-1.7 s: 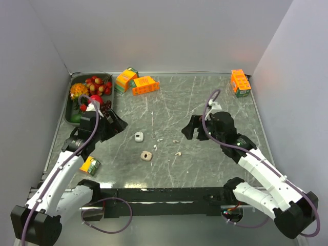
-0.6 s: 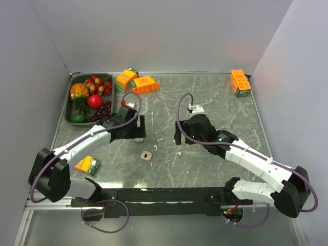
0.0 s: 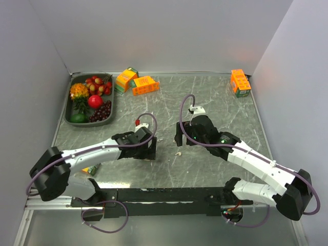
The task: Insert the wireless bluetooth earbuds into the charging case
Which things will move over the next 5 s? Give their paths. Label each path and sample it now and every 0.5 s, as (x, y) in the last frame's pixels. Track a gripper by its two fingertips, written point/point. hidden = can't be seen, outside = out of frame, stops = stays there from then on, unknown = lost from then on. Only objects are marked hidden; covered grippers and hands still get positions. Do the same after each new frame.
orange and green box: (88, 167) (88, 166) (88, 166) (87, 165) (86, 164) (83, 161) stops
robot's left gripper: (137, 155)/(154, 156) (133, 158)/(150, 160) (138, 157)/(152, 160) (140, 157)/(151, 160) (141, 158)/(151, 161) (146, 143)/(153, 147) (151, 142)/(158, 148) (149, 139)/(157, 146) stops
robot's right gripper: (176, 138)/(192, 135) (179, 137)/(196, 134) (180, 137)/(196, 134) (180, 138)/(197, 135) (180, 138)/(197, 135) (180, 128)/(193, 126) (174, 132)/(187, 125) (163, 134)/(178, 127) (158, 141)/(172, 132) (152, 143)/(166, 134) (152, 143)/(167, 134)

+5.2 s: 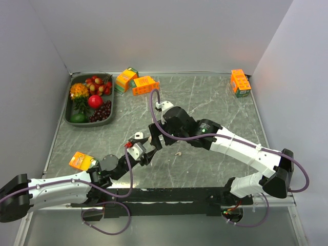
robot's right gripper: (152, 142)/(167, 134) (153, 141)/(168, 133) (155, 138)/(170, 130) (152, 142)/(166, 134) (153, 142)/(167, 133) (154, 140)/(168, 132) (156, 137)/(171, 130) (155, 137)/(168, 130) (152, 136)/(161, 133) (153, 136)/(160, 134) (154, 138)/(157, 137)

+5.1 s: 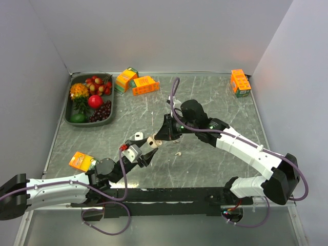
beige charging case: (154, 141) (159, 140) (163, 141) (169, 148) (172, 155) (169, 155) (166, 155) (166, 154) (164, 154) (159, 150) (151, 143)
robot's left gripper: (150, 139)/(158, 147) (147, 137)/(160, 151) (143, 139)/(155, 154) (161, 147)/(165, 166) (166, 149)/(166, 166) (167, 153)/(167, 167) (167, 154)/(167, 166) (167, 156)/(167, 161) (167, 155)/(167, 161) (162, 151)/(163, 155) (153, 140)/(155, 145)
robot's right gripper: (156, 137)/(156, 137) (159, 137)/(159, 137) (166, 134)/(167, 133) (172, 142)/(172, 141) (170, 150)/(170, 149) (166, 151)/(166, 149) (164, 150)/(164, 148) (164, 150)/(164, 148) (163, 150)/(164, 147) (164, 141)/(169, 130) (180, 132)/(188, 130)

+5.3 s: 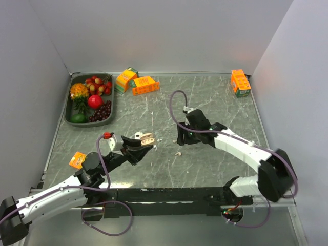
beige charging case: (147, 139) (149, 144) stops
robot's left gripper: (150, 141)/(152, 145) (152, 146)/(154, 150) (150, 147)/(152, 151) stops
robot's right gripper: (177, 142)/(187, 141) (172, 137)/(179, 134) (172, 141)/(177, 138) (172, 142)/(176, 140) (173, 143)/(175, 142) (173, 141)/(174, 141) (174, 139)/(181, 143) (179, 136)/(187, 137) (183, 159)/(191, 158) (180, 156)/(187, 154) (184, 150)/(192, 148)

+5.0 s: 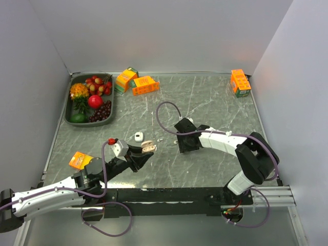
beige charging case: (149, 147) (149, 147) (149, 147) (149, 147) (149, 147) (149, 148) (151, 147) (156, 145) (162, 141) stops
beige earbud: hidden hidden (183, 149) (184, 149) (183, 148) hidden hidden hidden (175, 132) (173, 130) (171, 133)
robot's left gripper: (150, 148)/(153, 152) (151, 149)/(154, 152) (151, 149)/(153, 152) (151, 149)/(153, 153) (151, 149)/(154, 153) (151, 149)/(153, 153) (153, 150)/(156, 154) (157, 148)/(160, 152) (164, 142)/(167, 146) stops
robot's right gripper: (183, 151)/(191, 149) (182, 148)/(191, 147) (182, 148)/(190, 151) (184, 148)/(190, 150) (185, 148)/(187, 149) (188, 146)/(190, 147) (190, 131)/(192, 131) (184, 130)/(185, 129) (175, 132)/(177, 130) (172, 130)/(174, 129) (170, 133)/(172, 131)

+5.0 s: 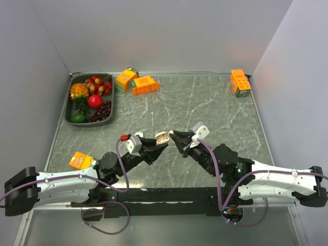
robot's right gripper: (170, 133)/(172, 131) (170, 135)/(172, 133) (171, 134)/(173, 132) (170, 133)/(172, 132) (174, 132)/(176, 130) (171, 135)/(173, 133) (172, 133)/(174, 131) (171, 134)/(173, 132) (172, 133)/(174, 132) (170, 135)/(177, 130) (171, 130)/(184, 122)

